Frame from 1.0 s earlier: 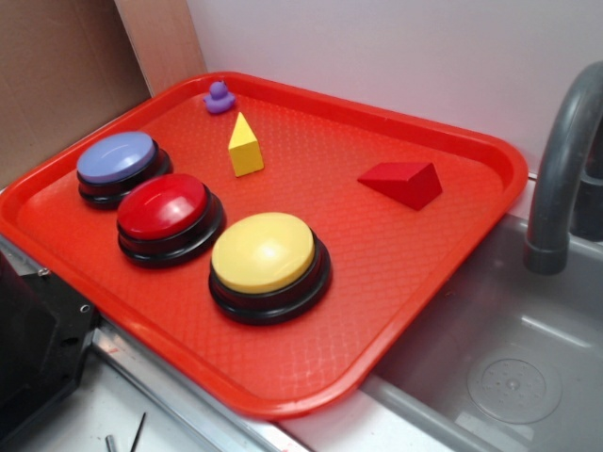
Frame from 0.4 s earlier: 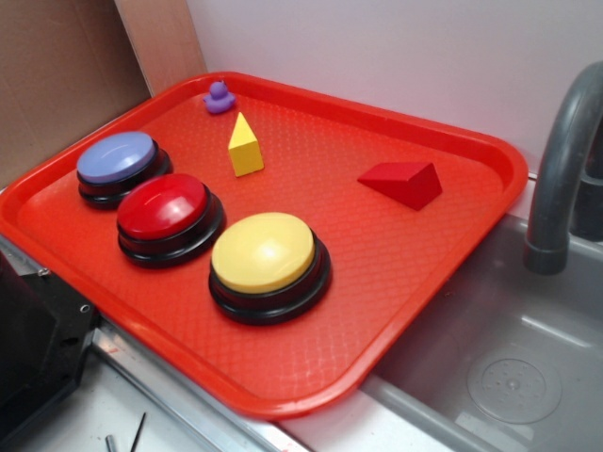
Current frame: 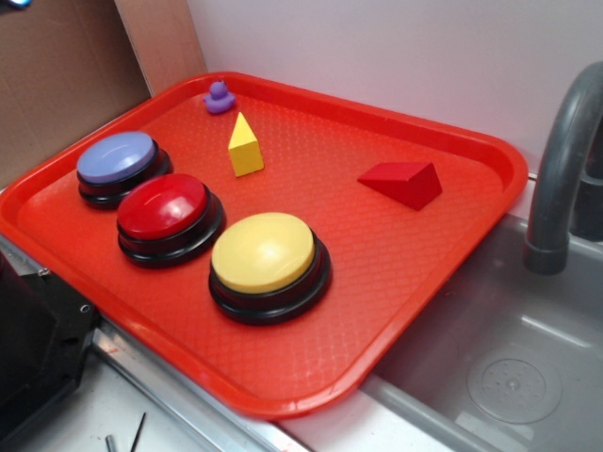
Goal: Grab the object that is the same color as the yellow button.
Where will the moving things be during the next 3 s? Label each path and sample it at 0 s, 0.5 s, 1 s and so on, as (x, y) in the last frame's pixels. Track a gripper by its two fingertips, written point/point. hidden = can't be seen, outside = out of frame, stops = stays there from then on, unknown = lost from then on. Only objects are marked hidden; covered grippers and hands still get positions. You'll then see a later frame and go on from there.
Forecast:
yellow wedge block: (245, 147) (245, 147) (245, 147) (245, 147) (253, 147) (253, 139) (229, 80)
robot's right gripper: (28, 10)/outside (131, 59)/(212, 35) (177, 104)/(249, 85) (206, 145)/(271, 129) (232, 163)/(286, 149) (238, 163)/(276, 154) (227, 90)/(269, 85)

